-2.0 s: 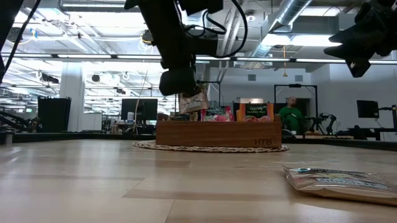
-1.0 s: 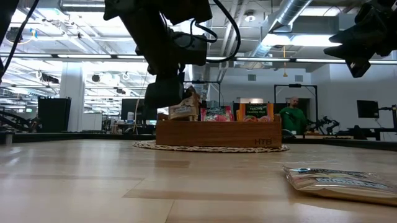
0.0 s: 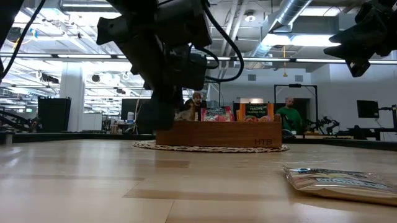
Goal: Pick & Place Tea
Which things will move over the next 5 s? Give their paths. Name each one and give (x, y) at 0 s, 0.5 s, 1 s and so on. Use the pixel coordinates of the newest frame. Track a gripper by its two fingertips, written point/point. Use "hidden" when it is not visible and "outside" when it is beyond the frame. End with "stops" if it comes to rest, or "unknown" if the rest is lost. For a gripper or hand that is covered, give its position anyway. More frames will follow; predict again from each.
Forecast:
tan tea packet: (183, 116) (183, 118) (182, 120) (181, 122) stops
tan tea packet: (344, 185) (344, 185) (344, 185) (344, 185) (344, 185) (344, 185) (344, 185) (344, 185) (344, 185) (344, 185) (302, 176)
robot's left gripper: (182, 106)/(182, 106) (182, 109)/(182, 109) (179, 114)/(178, 115) (180, 106)/(177, 115) (174, 83)/(169, 94) (183, 57)/(183, 64) outside outside (340, 76)/(362, 60) (324, 133)/(342, 137) (288, 169)/(297, 186)

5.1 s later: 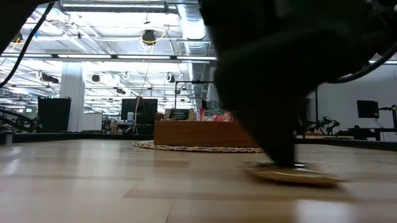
tan tea packet: (292, 174) (166, 164) (167, 170) (169, 172) (176, 153) (186, 98) (201, 66) (187, 78) (176, 91) (179, 104) (178, 108)
robot's left gripper: (261, 170)/(266, 187) (169, 165)/(159, 181) (166, 178)/(159, 194) (171, 192)/(165, 207) (172, 187)/(172, 187) (188, 76)/(188, 76) (201, 56)/(201, 56) (176, 59)/(176, 59) (174, 81)/(174, 81) (178, 93)/(178, 93) (179, 98)/(179, 98)

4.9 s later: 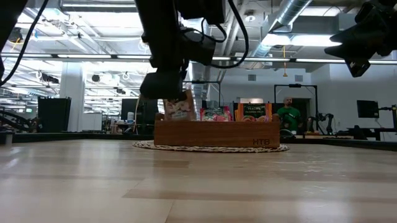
tan tea packet: (179, 107) (177, 110) (178, 115) (179, 120) (182, 121) stops
robot's left gripper: (179, 97)/(179, 97) (178, 100)/(178, 100) (179, 105)/(179, 105) (182, 109)/(182, 109) (185, 107)/(183, 111) (187, 77)/(183, 85) (139, 30)/(142, 29) (105, 20)/(108, 17) (88, 40)/(90, 33) (94, 58)/(95, 52) (93, 39)/(92, 32)
robot's right gripper: (329, 42)/(325, 51) (329, 41)/(325, 50) (329, 41)/(324, 50) (329, 41)/(324, 50) (329, 40)/(324, 50) (329, 40)/(324, 50) (329, 38)/(324, 47) (340, 22)/(332, 34) (351, 12)/(340, 25) (355, 7)/(342, 21) outside

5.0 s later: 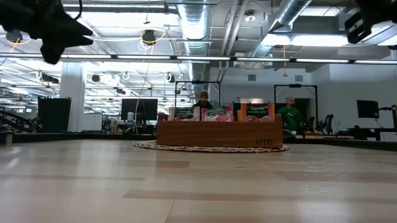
robot's left gripper: (93, 40)/(93, 32) (97, 62)/(98, 56) (96, 62)/(97, 57) (93, 68)/(94, 63) (93, 72)/(95, 68) (95, 72)/(96, 67) (80, 39)/(70, 31) (73, 36)/(62, 26) (75, 38)/(63, 28) stops
robot's right gripper: outside outside/(342, 8) outside/(343, 6) (352, 10)/(337, 21) (352, 29)/(337, 38) stops

